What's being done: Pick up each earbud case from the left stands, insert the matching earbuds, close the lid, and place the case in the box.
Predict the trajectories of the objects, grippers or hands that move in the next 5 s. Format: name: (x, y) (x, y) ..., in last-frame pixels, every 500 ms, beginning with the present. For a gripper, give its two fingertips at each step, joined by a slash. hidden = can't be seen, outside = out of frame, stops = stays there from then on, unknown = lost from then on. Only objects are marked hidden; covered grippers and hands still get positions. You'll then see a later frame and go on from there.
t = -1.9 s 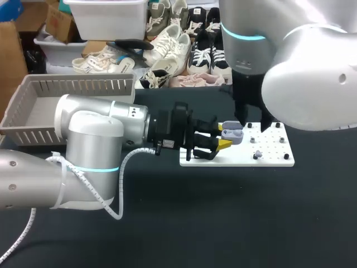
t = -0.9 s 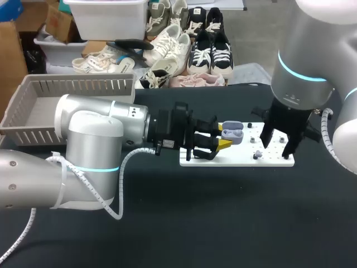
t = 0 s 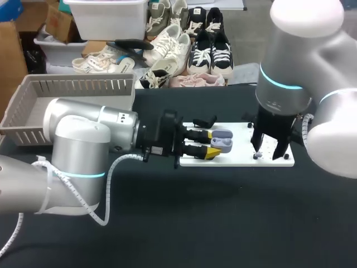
robot's right gripper: (261, 151)/(275, 157) (259, 149)/(272, 156) (256, 149)/(269, 155) (254, 151)/(267, 158) (254, 152)/(267, 158) (255, 152)/(266, 158) (255, 152)/(265, 157) (257, 153)/(267, 157) (256, 154)/(265, 158) (257, 154)/(264, 158) (257, 154)/(262, 157)

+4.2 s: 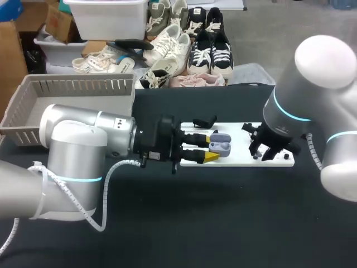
lavender earbud: (258, 154) (259, 153) (260, 152) (265, 146) (277, 131) (265, 115) (237, 122) (224, 131) (216, 136) (211, 138) (210, 138)
robot's right gripper: (256, 154)/(263, 158) (257, 154)/(263, 157) (257, 154)/(262, 157) (261, 150)/(266, 152) (275, 132)/(281, 135) (268, 115)/(274, 116) (236, 124)/(243, 124) (220, 132)/(227, 132) (216, 136)/(223, 136) (212, 137)/(219, 137) (208, 139)/(215, 138)

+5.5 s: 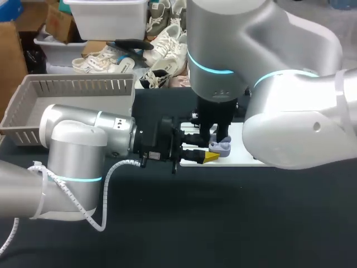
lavender earbud case: (220, 145) (220, 145) (220, 145) (220, 145) (220, 146) (220, 145) (220, 145) (220, 145) (220, 146) (220, 148) (196, 135)
robot's right gripper: (210, 140)/(217, 139) (212, 141)/(218, 141) (212, 142)/(219, 142) (213, 142)/(219, 142) (213, 144)/(220, 144) (210, 143)/(222, 143) (211, 133)/(231, 133) (222, 121)/(259, 122) (224, 132)/(261, 134) (227, 133)/(265, 136) (237, 125)/(278, 129)

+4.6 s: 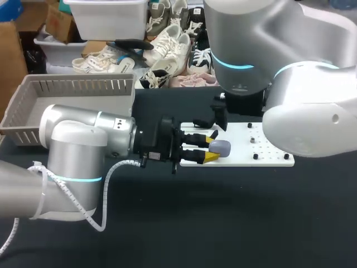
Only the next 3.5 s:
lavender earbud case: (220, 149) (189, 131) (159, 114) (129, 97) (115, 91) (104, 88) (104, 95) (115, 116)
robot's left gripper: (218, 146)/(218, 155) (209, 137)/(209, 145) (168, 117)/(170, 125) (124, 97)/(129, 104) (107, 88)/(112, 92) (100, 91)/(107, 94) (99, 98)/(105, 101) (99, 100)/(109, 106)
robot's right gripper: (228, 129)/(267, 133) (242, 128)/(284, 131) (257, 131)/(298, 135) stops

